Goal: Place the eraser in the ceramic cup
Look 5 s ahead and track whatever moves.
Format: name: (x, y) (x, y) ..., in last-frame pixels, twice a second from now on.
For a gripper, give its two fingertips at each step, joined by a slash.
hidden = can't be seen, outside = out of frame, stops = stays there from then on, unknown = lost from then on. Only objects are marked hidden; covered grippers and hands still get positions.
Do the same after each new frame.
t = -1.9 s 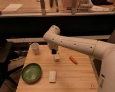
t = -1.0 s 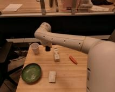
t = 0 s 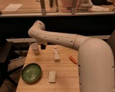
black eraser: (43, 46) (42, 46) (41, 46) (40, 46) (40, 46) (39, 47) (38, 47) (36, 48) (36, 48) stops
robot's right gripper: (43, 46)/(41, 46) (41, 46)/(40, 46) (40, 46)/(39, 46) (39, 46)/(38, 46) (39, 46)/(38, 46) (38, 47)/(37, 47) (37, 47)/(36, 47) (36, 48)/(35, 48) (36, 49)/(35, 49) (36, 49)/(34, 49) (36, 49)/(33, 49)

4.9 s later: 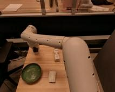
black eraser: (36, 49) (35, 50) (35, 50) (35, 50) (35, 50) stops
robot's right gripper: (36, 49)/(33, 49) (36, 50)/(33, 50) (35, 50)/(32, 50) (35, 50)/(31, 50) (35, 50)/(32, 50) (35, 50)/(32, 51) (34, 50)/(32, 51) (35, 50)/(31, 51) (35, 50)/(31, 51) (35, 50)/(31, 51) (35, 50)/(30, 51)

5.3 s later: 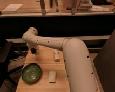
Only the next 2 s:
black eraser: (34, 51) (33, 51) (33, 51) (32, 53) (30, 57)
robot's right gripper: (35, 50)/(29, 51) (36, 50)/(29, 51) (35, 51)/(29, 51) (35, 51)/(28, 52) (35, 51)/(27, 52)

